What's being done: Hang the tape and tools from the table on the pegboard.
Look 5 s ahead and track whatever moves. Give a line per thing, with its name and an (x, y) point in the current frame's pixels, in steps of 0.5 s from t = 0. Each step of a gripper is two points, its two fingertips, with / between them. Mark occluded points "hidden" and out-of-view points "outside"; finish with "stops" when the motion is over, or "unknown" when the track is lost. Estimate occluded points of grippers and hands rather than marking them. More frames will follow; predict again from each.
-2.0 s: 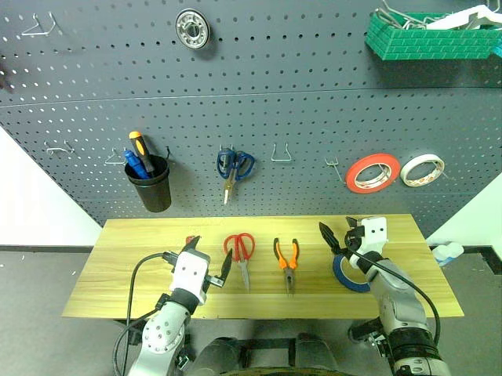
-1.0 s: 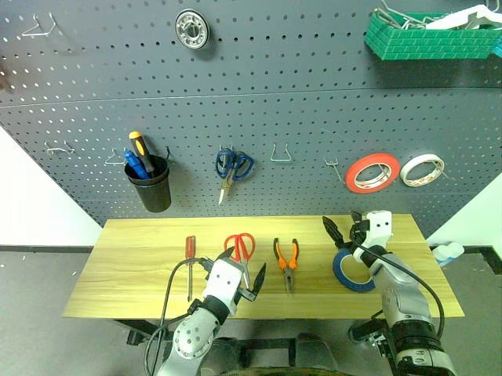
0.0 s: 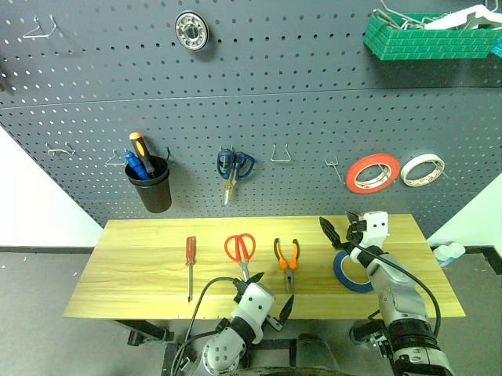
left gripper: (264, 272)/(294, 295) (168, 222)/(203, 229) (185, 227)/(213, 237) (228, 255)/(254, 270) (230, 258)/(255, 273) (206, 239)/(231, 253) (198, 238)/(223, 247) (250, 271)/(275, 290) (275, 279)/(302, 303) (265, 269)/(293, 293) (257, 280)/(285, 305)
right gripper: (319, 217)/(347, 211) (313, 218)/(339, 213) (313, 218)/(339, 214) (313, 218)/(339, 213) (312, 217)/(338, 213) (311, 217)/(337, 212) (310, 215)/(336, 211) (309, 213)/(336, 208) (311, 214)/(338, 208) (322, 240)/(347, 231) (328, 255)/(352, 244)

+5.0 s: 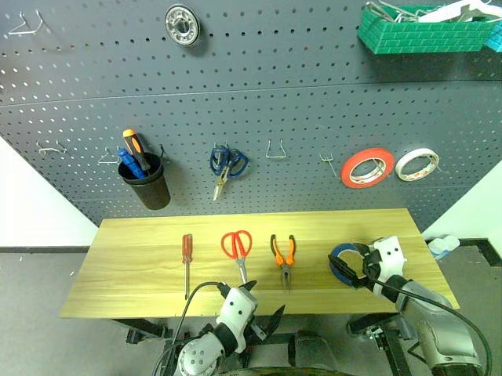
blue tape roll: (350, 265) (350, 262) (348, 260) (347, 257) (348, 251) (350, 248) (350, 248) (351, 247) (349, 248) (351, 242) (353, 229)
orange-handled pliers: (284, 260) (283, 258) (282, 256) (281, 253) (280, 247) (282, 244) (282, 244) (282, 244) (282, 244) (282, 246) (280, 256)
red-handled scissors: (238, 254) (237, 251) (236, 249) (234, 247) (233, 240) (233, 237) (233, 237) (233, 237) (233, 237) (233, 239) (234, 251)
left gripper: (257, 280)/(285, 305) (233, 271)/(259, 294) (205, 259)/(227, 283) (191, 258)/(212, 285) (191, 269)/(212, 300) (190, 274)/(212, 308) (188, 272)/(211, 306) (185, 270)/(208, 305) (190, 265)/(212, 300) (208, 266)/(228, 302) (212, 249)/(231, 282)
right gripper: (328, 255)/(352, 244) (324, 256)/(348, 244) (321, 255)/(344, 242) (319, 258)/(343, 245) (321, 263)/(346, 251) (326, 259)/(349, 248) (325, 264)/(344, 251) (336, 259)/(343, 251) (336, 259)/(343, 251) (334, 244)/(343, 243) (336, 229)/(344, 228)

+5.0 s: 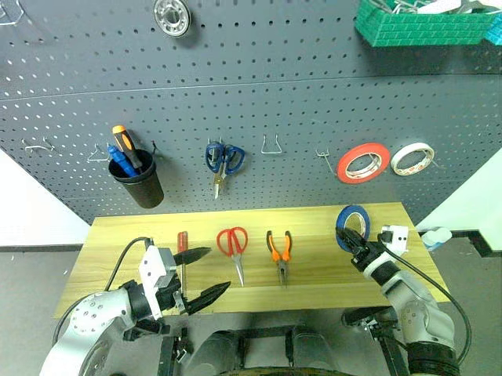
blue tape roll: (353, 229) (344, 208) (339, 197) (331, 189) (323, 184) (317, 180) (311, 175) (308, 175) (313, 172) (322, 164) (323, 161)
orange-handled pliers: (280, 256) (275, 258) (275, 258) (275, 258) (274, 258) (273, 258) (273, 258) (271, 258) (271, 255) (273, 249) (274, 247)
red-handled scissors: (234, 251) (229, 254) (229, 254) (229, 254) (229, 254) (229, 254) (229, 254) (227, 254) (226, 251) (227, 244) (227, 241)
left gripper: (212, 249)/(231, 282) (214, 232)/(231, 263) (214, 222)/(231, 250) (213, 225)/(229, 249) (208, 219)/(226, 244) (201, 211)/(221, 235) (198, 205)/(217, 229) (191, 209)/(211, 232) (172, 219)/(195, 239) (159, 235)/(183, 255) (152, 238)/(176, 259)
right gripper: (336, 229)/(344, 228) (328, 208)/(336, 208) (322, 201)/(331, 201) (315, 193)/(325, 193) (306, 190)/(316, 188) (299, 188)/(309, 185) (290, 189)/(304, 183) (281, 212)/(303, 205) (273, 238)/(295, 229) (266, 254)/(284, 241) (263, 253)/(280, 242)

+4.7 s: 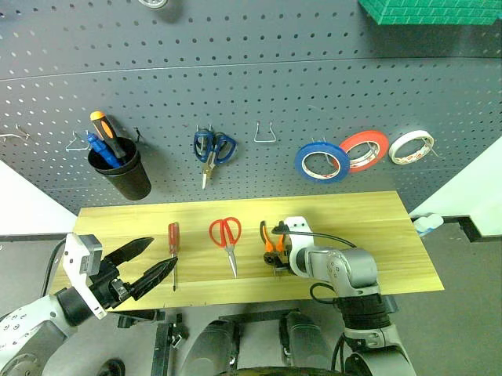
blue tape roll: (322, 162) (323, 161) (324, 160) (327, 159) (329, 159) (330, 158) (327, 159) (319, 162) (312, 168) (306, 169) (298, 168)
orange-handled pliers: (274, 248) (274, 246) (275, 245) (276, 245) (276, 244) (277, 238) (277, 227) (275, 211) (268, 168) (260, 127) (251, 107)
red-handled scissors: (227, 242) (227, 240) (228, 239) (228, 239) (229, 238) (229, 238) (228, 238) (227, 242) (225, 246) (222, 247) (217, 248)
left gripper: (154, 238)/(178, 258) (151, 239)/(175, 260) (149, 240)/(174, 262) (150, 239)/(174, 262) (150, 239)/(175, 263) (152, 235)/(176, 259) (156, 225)/(179, 247) (162, 210)/(183, 231) (167, 198)/(188, 217) (170, 196)/(191, 216) (172, 198)/(193, 219)
right gripper: (264, 255)/(281, 241) (262, 251)/(280, 242) (263, 247)/(279, 241) (266, 247)/(280, 242) (269, 247)/(280, 242) (270, 241)/(280, 237) (270, 234)/(281, 228) (268, 222)/(279, 213) (259, 181)/(272, 173) (249, 139)/(263, 134) (239, 117)/(254, 114)

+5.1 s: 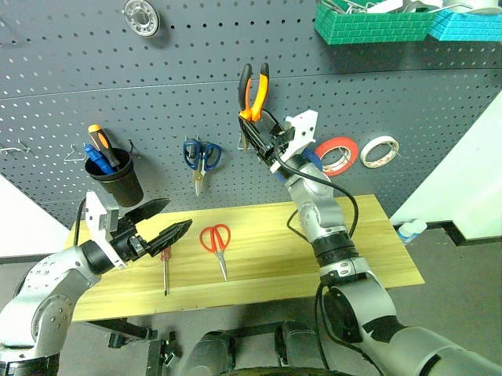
orange-handled pliers: (251, 107) (247, 103) (253, 107) (252, 105) (251, 103) (255, 114) (253, 126) (250, 132) stops
left gripper: (170, 200)/(192, 220) (168, 207)/(191, 230) (166, 209)/(189, 233) (161, 215)/(186, 239) (157, 221)/(182, 245) (154, 230)/(180, 256) (128, 209)/(158, 232) (113, 195)/(144, 216) (118, 192)/(147, 213) (130, 189)/(157, 210) (144, 186)/(166, 207)
right gripper: (238, 117)/(253, 113) (235, 110)/(251, 108) (240, 112)/(256, 110) (239, 110)/(255, 108) (238, 109)/(255, 107) (242, 119)/(259, 117) (241, 132)/(258, 128) (236, 140)/(261, 131) (241, 142)/(272, 130) (262, 141)/(292, 128) (283, 154)/(311, 139)

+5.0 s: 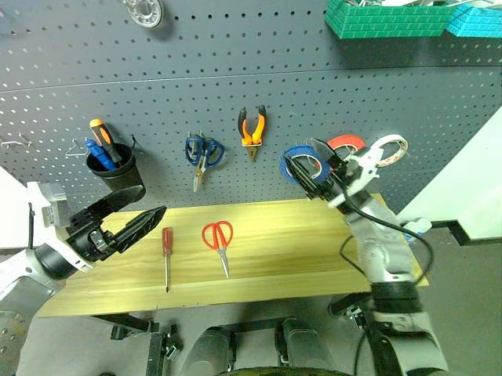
left gripper: (144, 186)/(166, 207) (171, 208)/(193, 221) (198, 230)/(220, 235) (194, 238)/(216, 244) (194, 249)/(217, 252) (203, 253)/(228, 255) (208, 256)/(233, 257) (207, 256)/(231, 256) (210, 255)/(227, 255) (215, 257)/(223, 257) (210, 256)/(216, 261)
right gripper: (283, 154)/(311, 139) (312, 190)/(331, 204) (341, 226)/(351, 270) (332, 231)/(338, 271) (326, 235)/(327, 273) (325, 233)/(325, 270) (323, 232)/(323, 268) (322, 234)/(321, 269) (322, 234)/(320, 268) (323, 231)/(320, 265) (323, 227)/(321, 262)

